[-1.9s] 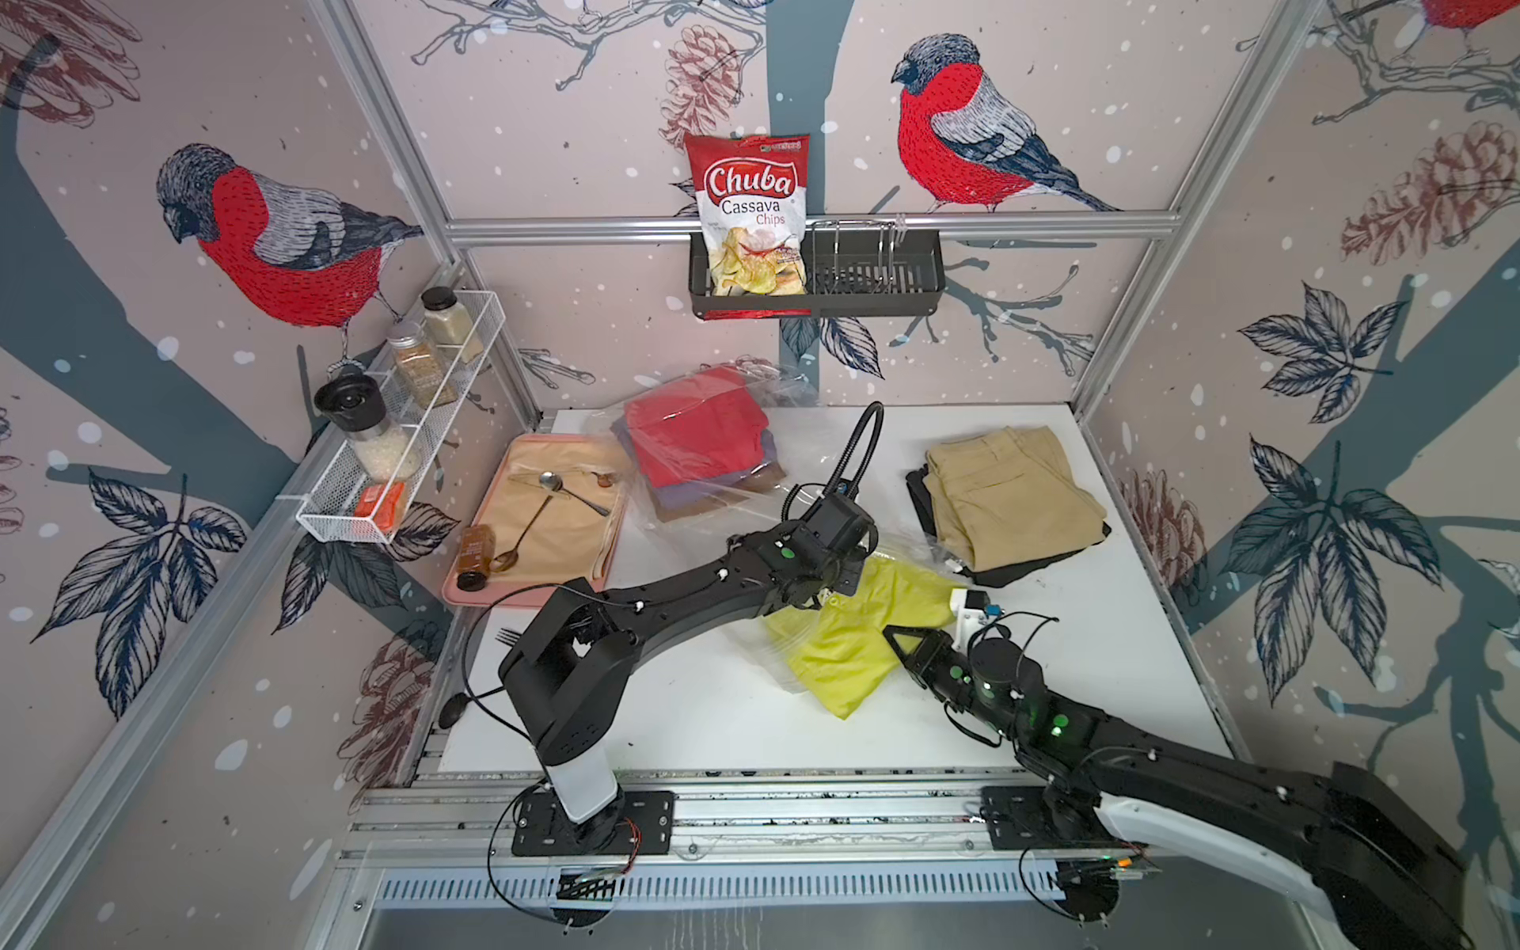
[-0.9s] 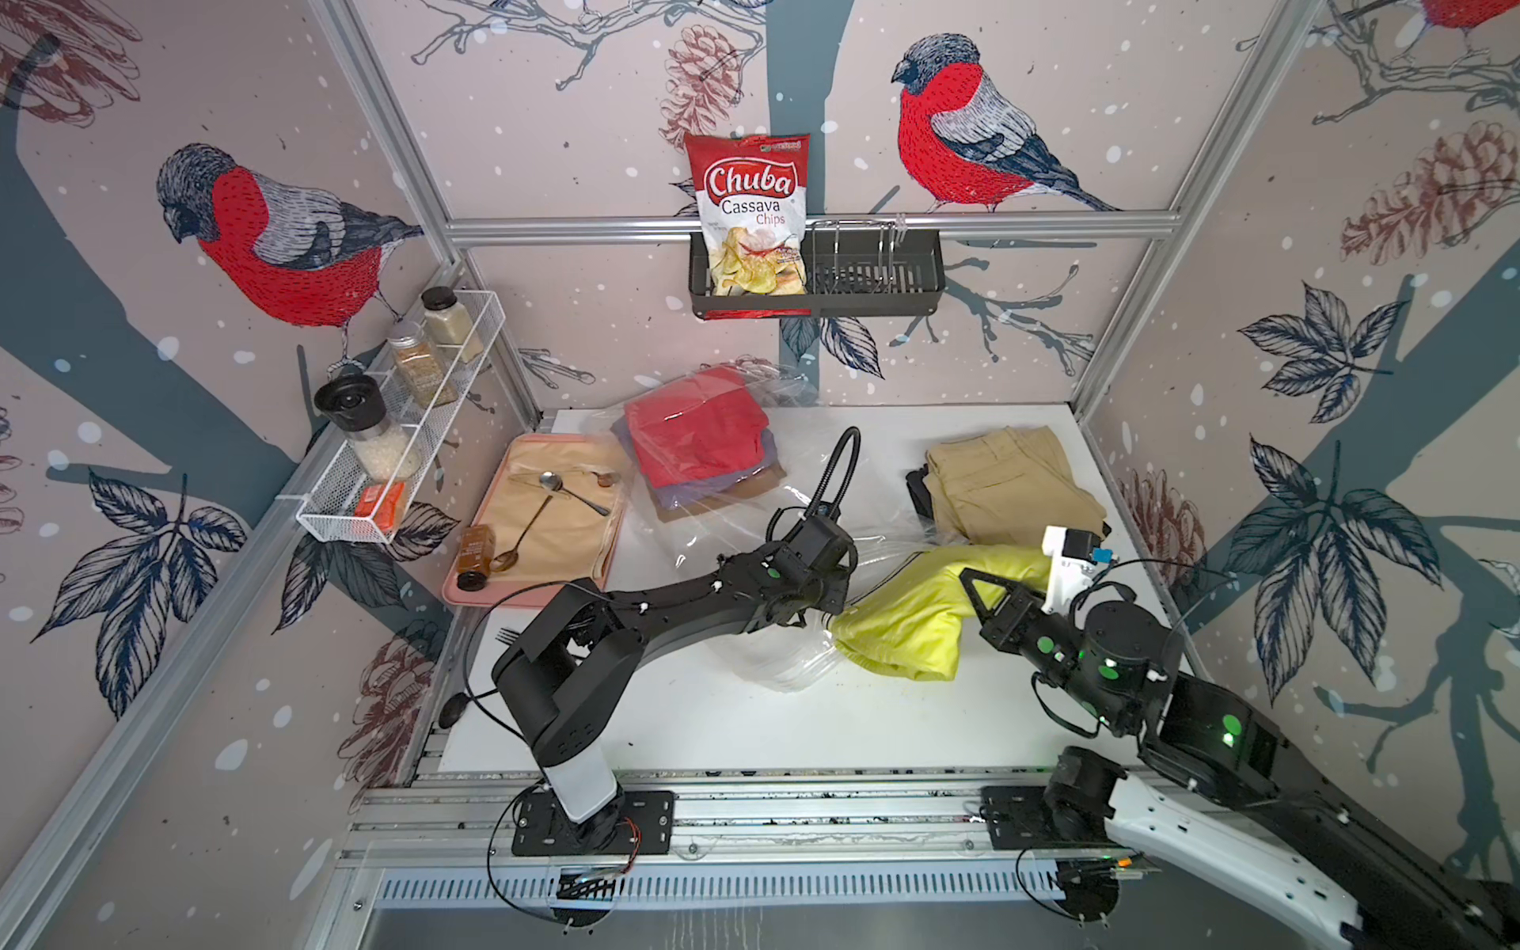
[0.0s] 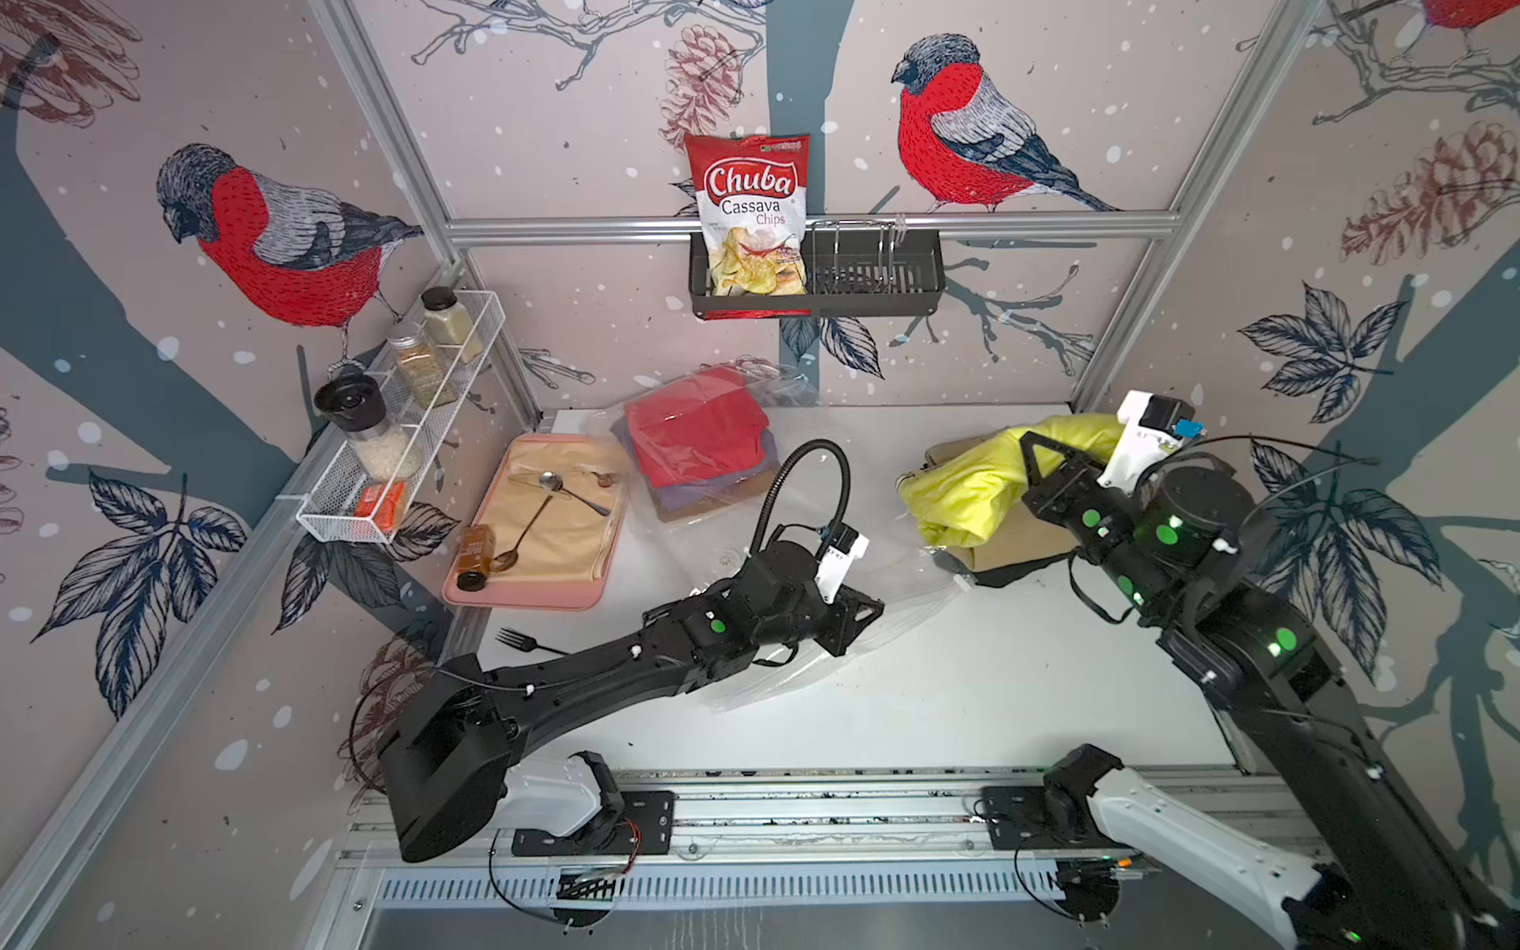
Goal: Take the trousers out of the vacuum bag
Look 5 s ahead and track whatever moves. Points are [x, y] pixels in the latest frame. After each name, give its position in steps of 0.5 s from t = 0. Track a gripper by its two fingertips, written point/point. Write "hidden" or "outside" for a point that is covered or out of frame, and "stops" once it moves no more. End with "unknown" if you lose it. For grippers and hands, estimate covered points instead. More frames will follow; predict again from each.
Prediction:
yellow trousers: [1000, 477] [1004, 457] [1033, 431] [1035, 414] [1028, 421] [1020, 428] [1017, 450] [1020, 482] [1022, 497] stops
robot's left gripper: [870, 601]/[881, 609] [949, 569]/[949, 570] [954, 526]/[955, 526] [936, 534]/[936, 534] [935, 543]/[936, 544] [927, 544]/[928, 544] [921, 551]/[921, 551] [919, 548]/[920, 548] [918, 550]/[918, 550] [902, 543]/[902, 543] [890, 550]/[890, 550]
robot's right gripper: [1026, 436]/[1030, 438] [1037, 412]/[1040, 414] [1072, 387]/[1073, 389] [1069, 375]/[1070, 377] [1059, 364]/[1061, 365] [1050, 373]/[1050, 374] [1058, 440]/[1059, 442] [1050, 501]/[1053, 507] [1067, 520]/[1087, 551] [1065, 522]/[1093, 554] [1013, 495]/[1040, 522]

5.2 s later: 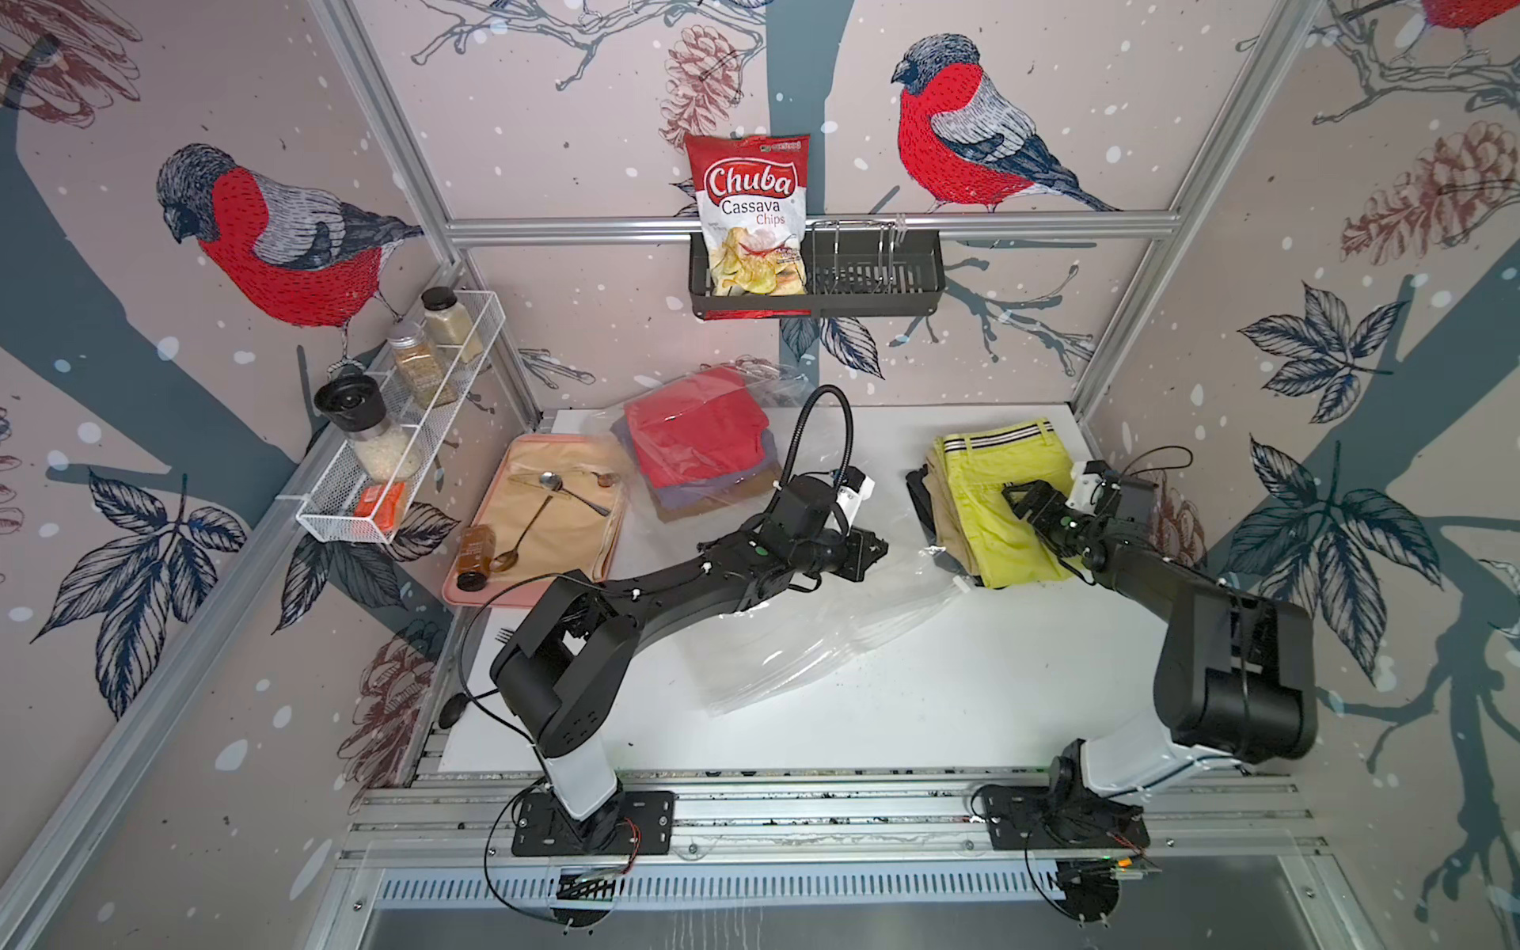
clear vacuum bag: [765, 537] [765, 537] [765, 537] [765, 537] [765, 537] [766, 532] [769, 525] [773, 519] [778, 514] [790, 511] [804, 514]
robot's left gripper: [886, 549]/[887, 549] [882, 549]/[882, 549] [855, 542]/[873, 548] [807, 553]/[859, 576] [816, 596]/[867, 637] [834, 590]/[848, 600] [847, 574]/[848, 575] [870, 556]/[871, 557] [868, 534]/[870, 535] [888, 518]/[889, 519] [922, 530]/[923, 531]
robot's right gripper: [1003, 491]/[1029, 516] [973, 452]/[1003, 472] [958, 439]/[992, 455] [967, 468]/[1003, 483] [962, 548]/[994, 558] [936, 609]/[956, 619] [892, 632]/[902, 637] [851, 602]/[858, 607] [804, 586]/[809, 591] [787, 542]/[792, 551] [791, 516]/[795, 527]

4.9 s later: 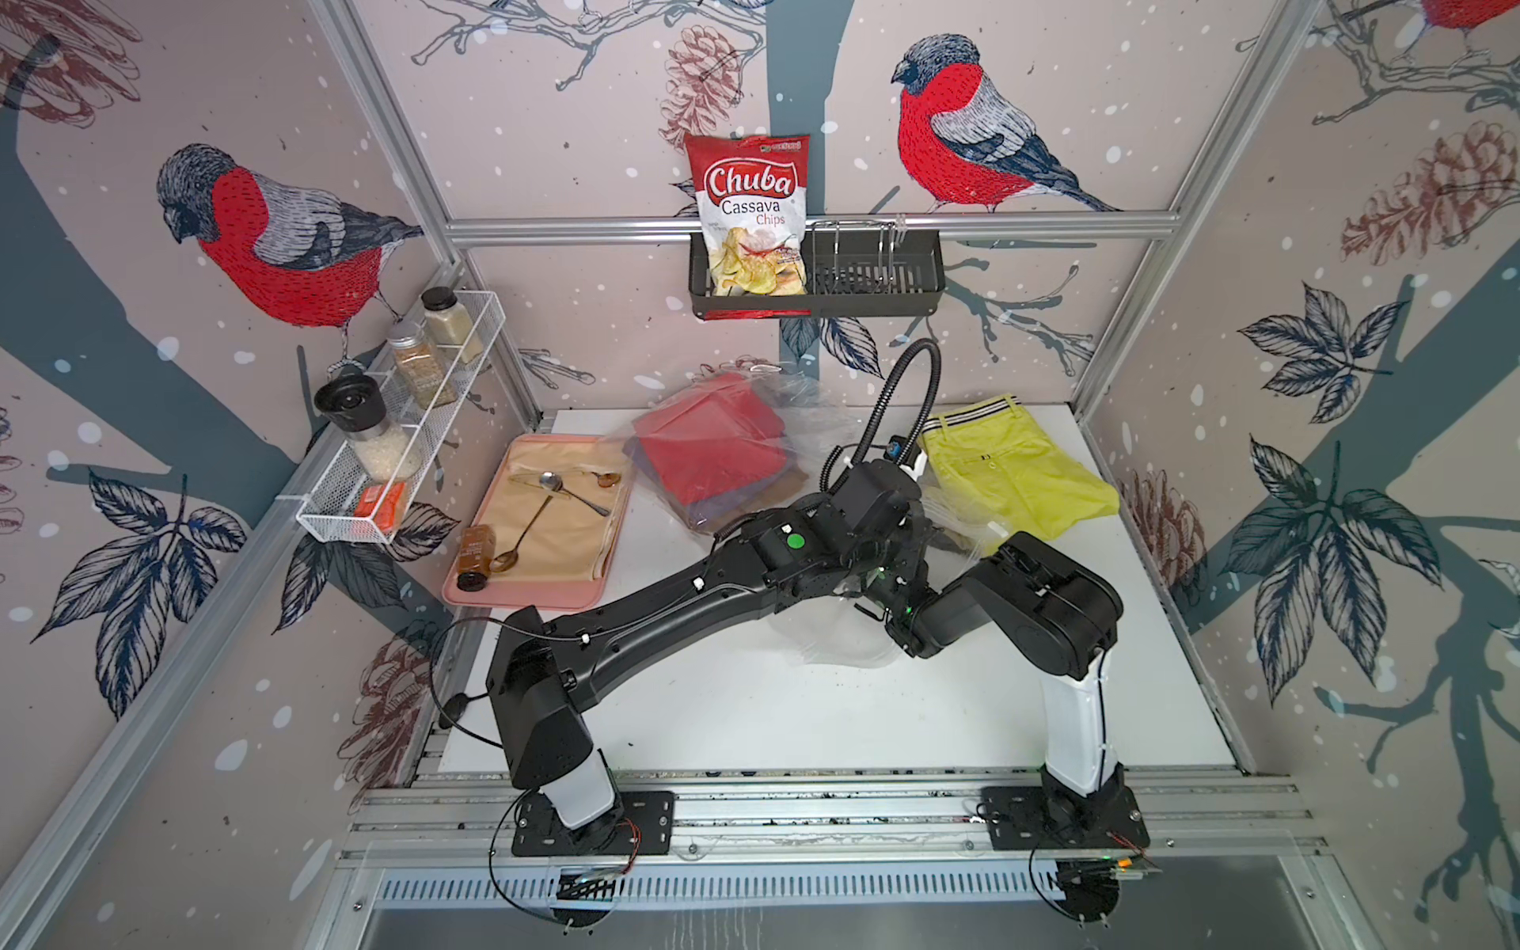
red trousers: [715, 439] [720, 444] [720, 444] [722, 444] [724, 444] [738, 459] [760, 489] [789, 526] [839, 579] [887, 624] [931, 632]
clear vacuum bag: [803, 513] [810, 520] [810, 520] [811, 522] [812, 524] [819, 532] [827, 544] stops
brown folded trousers: [727, 477] [734, 484] [734, 484] [735, 484] [736, 484] [741, 487] hidden hidden hidden [753, 501] [753, 501]
robot's left gripper: [918, 526]/[919, 527] [927, 540]/[928, 541] [918, 538]/[920, 538] [911, 530]/[912, 530] [910, 530]/[911, 530] [909, 542]/[910, 542] [905, 536]/[906, 537] [899, 534]/[900, 535] [886, 551]/[887, 551] [864, 567]/[884, 574] [849, 559]/[908, 579]
robot's right gripper: [794, 522]/[797, 533] [772, 492]/[776, 506] [752, 474]/[758, 494] [742, 462]/[749, 483] [749, 464]/[750, 467] [767, 467]/[768, 470] [797, 509]/[798, 511] [828, 556]/[828, 558] [873, 598]/[874, 600] [916, 623]/[917, 626] [952, 632]/[955, 635]

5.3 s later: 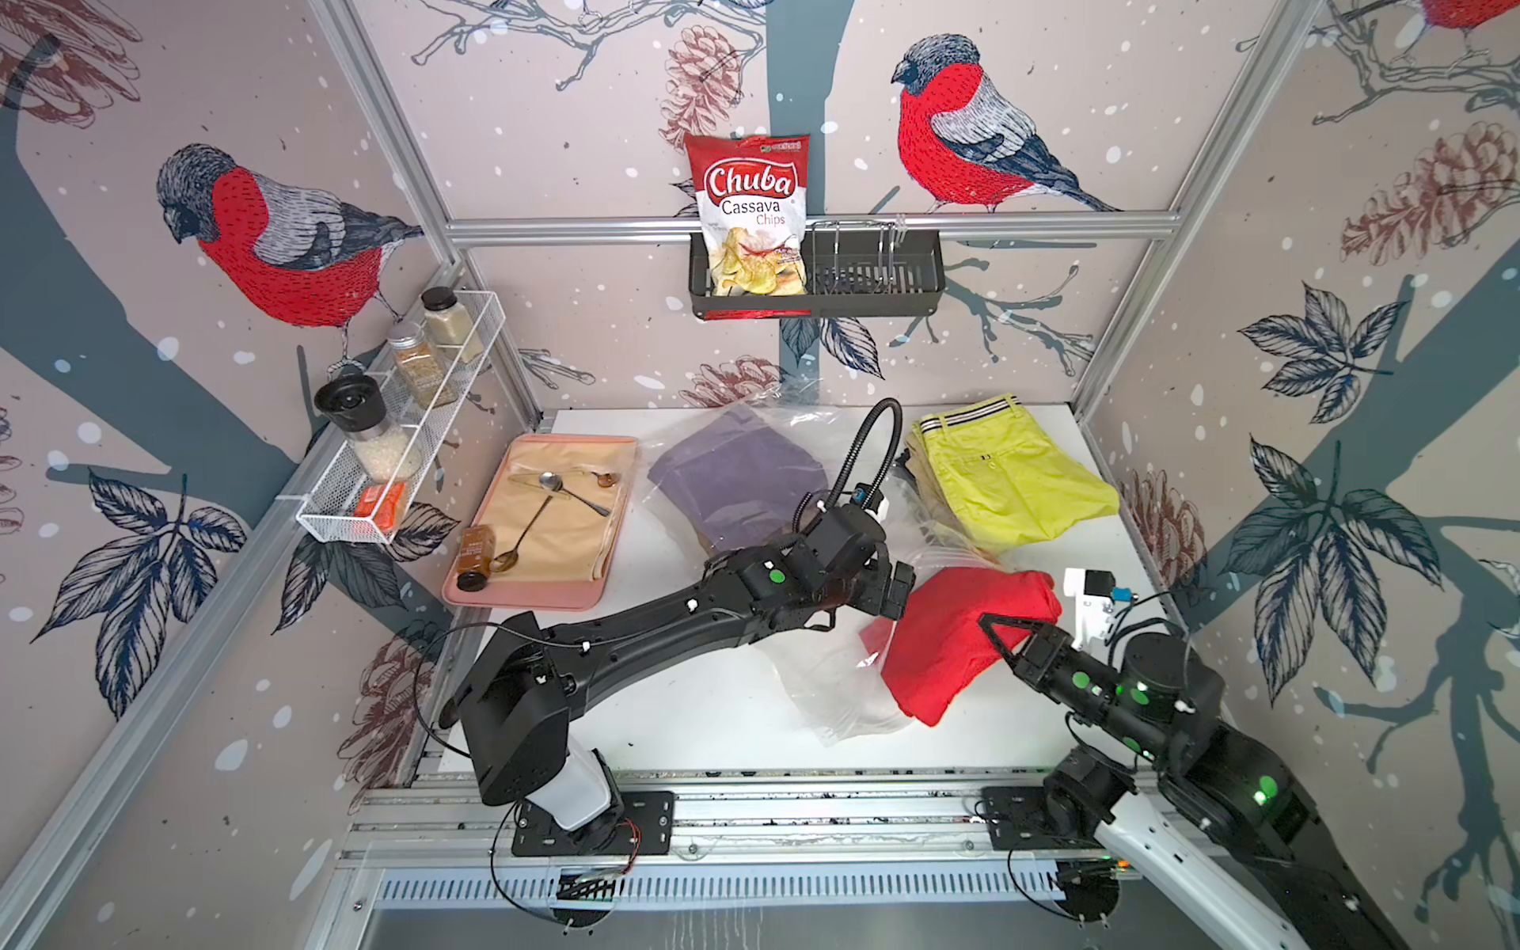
red trousers: [957, 636] [997, 587] [1009, 525] [1046, 456] [1031, 427] [1057, 391] [1041, 371] [1015, 366] [1004, 384] [1006, 414] [1006, 429]
robot's left gripper: [852, 558]/[911, 579] [843, 579]/[900, 598] [843, 599]/[898, 615] [845, 605]/[899, 621] [834, 634]/[874, 648] [828, 626]/[872, 642] [835, 623]/[878, 638] [835, 623]/[878, 639] [834, 623]/[876, 638] [834, 627]/[876, 642] [870, 556]/[926, 577]
robot's right gripper: [981, 617]/[984, 619] [1024, 553]/[1028, 555] [1038, 470]/[1042, 472] [1066, 427]/[1070, 428] [1060, 380]/[1064, 383] [1089, 349]/[1090, 352] [1076, 326]/[1076, 328] [1044, 324]/[1044, 327] [1030, 347]/[1030, 349] [1053, 393]/[1053, 395] [1048, 421]/[1049, 424]

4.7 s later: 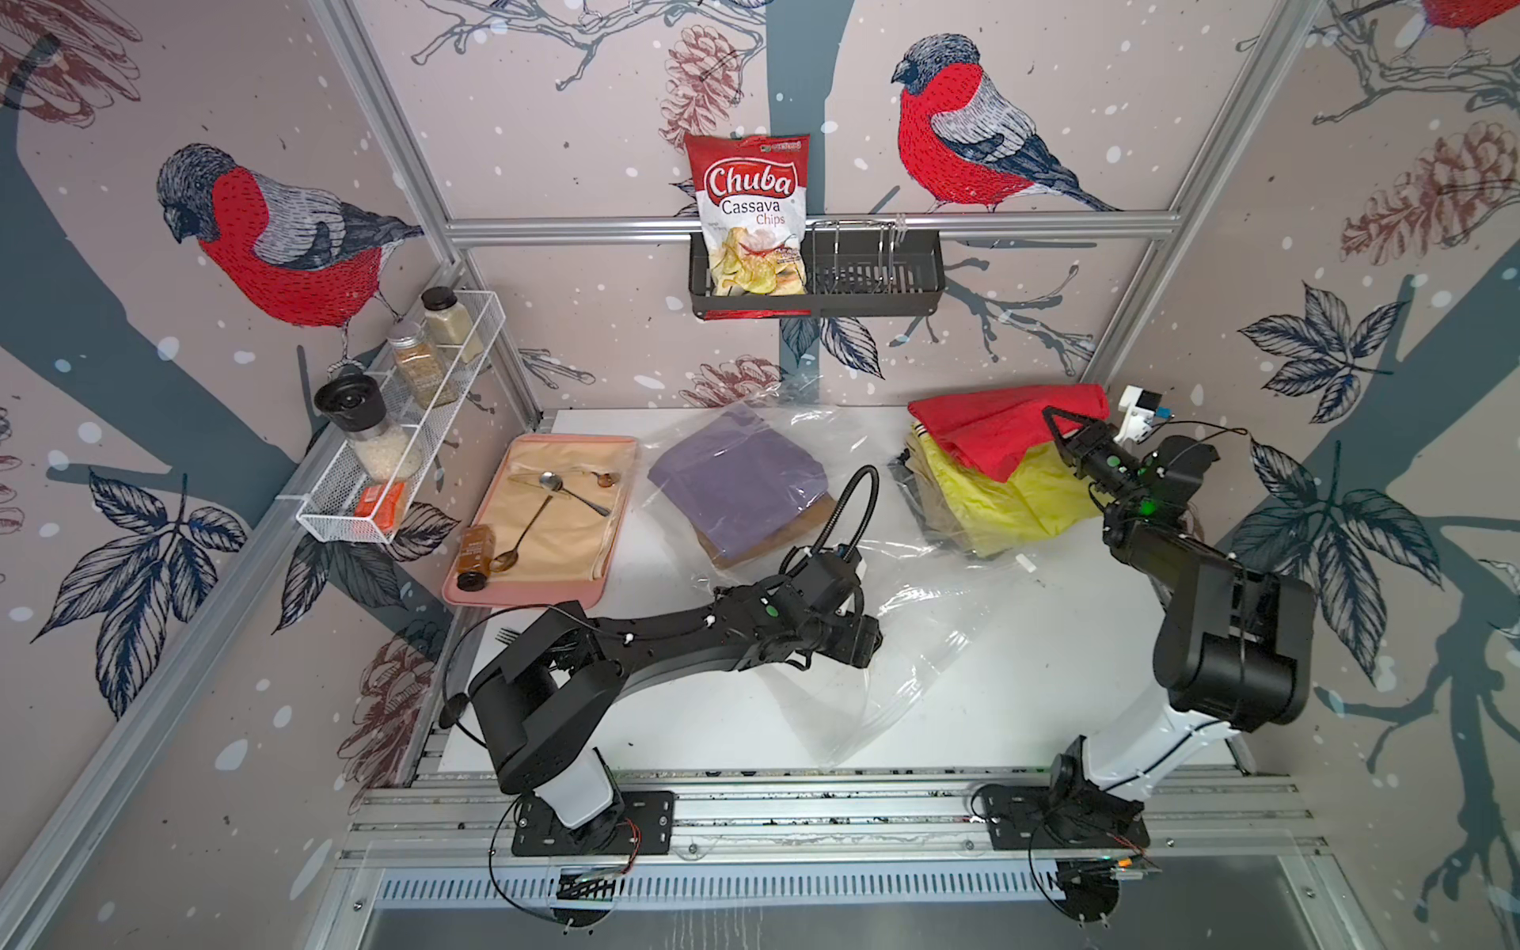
robot's left gripper: [838, 625]/[880, 640] [877, 535]/[934, 558] [927, 484]/[981, 508] [969, 446]/[1021, 486] [964, 421]/[1013, 458] [976, 432]/[981, 437] [967, 434]/[974, 440] [969, 437]/[975, 442] [969, 441]/[976, 447] [966, 422]/[972, 429] [966, 385]/[973, 392]
robot's right gripper: [1046, 410]/[1046, 412] [1055, 412]/[1054, 415] [1061, 399]/[1060, 402] [1055, 401]/[1053, 404] [1049, 402]/[1048, 405] [1048, 404]/[1047, 407] [1100, 407]/[1095, 428] [1089, 425]/[1087, 455] [1083, 423]/[1084, 442] [1073, 397]/[1073, 399] [1094, 356]/[1093, 357]

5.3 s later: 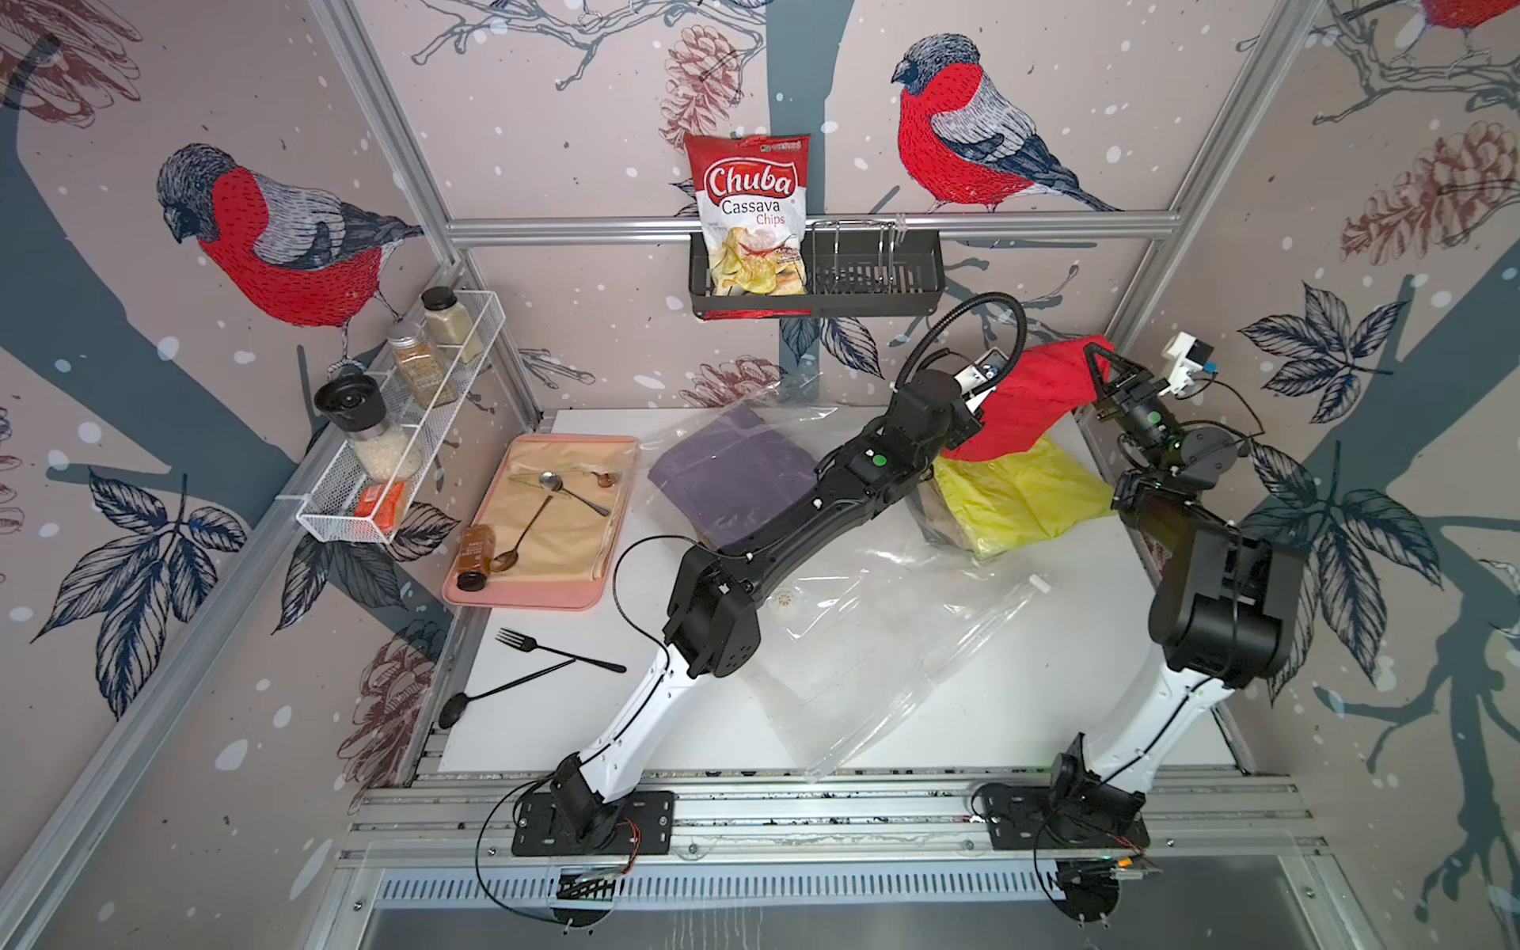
red trousers: [1024, 399] [997, 383] [979, 370] [986, 380] [1002, 407] [1005, 424] [1007, 443] [1011, 460] [1013, 475] stops
robot's left gripper: [963, 375]/[970, 382] [946, 360]/[953, 365] [931, 343]/[938, 348] [946, 365]/[952, 370] [969, 415]/[976, 421] [975, 452]/[982, 458] [984, 466]/[991, 472] [986, 492]/[1012, 512] [966, 510]/[1012, 546] [912, 481]/[957, 502] [904, 455]/[941, 459]
robot's right gripper: [1086, 346]/[1085, 347] [1065, 326]/[1064, 326] [1046, 312]/[1045, 312] [1049, 333]/[1048, 334] [1067, 368]/[1066, 369] [1067, 399]/[1065, 400] [1069, 421]/[1068, 423] [1110, 413]/[1112, 430] [1092, 435]/[1102, 465] [1073, 484]/[1087, 516] [1023, 508]/[1033, 536]

